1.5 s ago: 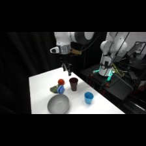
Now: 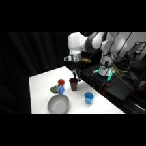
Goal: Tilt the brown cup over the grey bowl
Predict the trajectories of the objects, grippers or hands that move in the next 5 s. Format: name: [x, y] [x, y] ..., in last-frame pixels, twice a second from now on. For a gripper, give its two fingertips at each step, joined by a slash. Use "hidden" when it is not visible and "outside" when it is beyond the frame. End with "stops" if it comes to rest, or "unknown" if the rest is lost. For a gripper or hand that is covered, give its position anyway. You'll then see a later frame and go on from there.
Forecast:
brown cup: [74, 84] [74, 84] [74, 84] [72, 83] [70, 79] [70, 84] [69, 88] [70, 89] [72, 90] [72, 89] [65, 87]
gripper: [75, 78]/[79, 81] [72, 82]/[77, 87] [71, 83]/[75, 88] [73, 85]/[73, 85] [72, 81]/[72, 82] [70, 80]/[71, 80] [72, 92]/[72, 93] [70, 97]/[70, 98] [72, 92]/[73, 92] [74, 88]/[74, 88] [64, 89]/[64, 89]

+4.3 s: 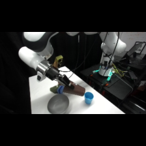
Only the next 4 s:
brown cup: [73, 89] [68, 89] [59, 84] [56, 78] [66, 79] [70, 80] [71, 81] stops
gripper: [74, 88]/[74, 88] [69, 89]/[69, 89] [58, 84]/[58, 84] [56, 77]/[56, 77] [66, 79]/[67, 80] [72, 81]/[72, 81] [71, 82]/[71, 82] [72, 82]/[73, 84] [70, 77]/[73, 81]

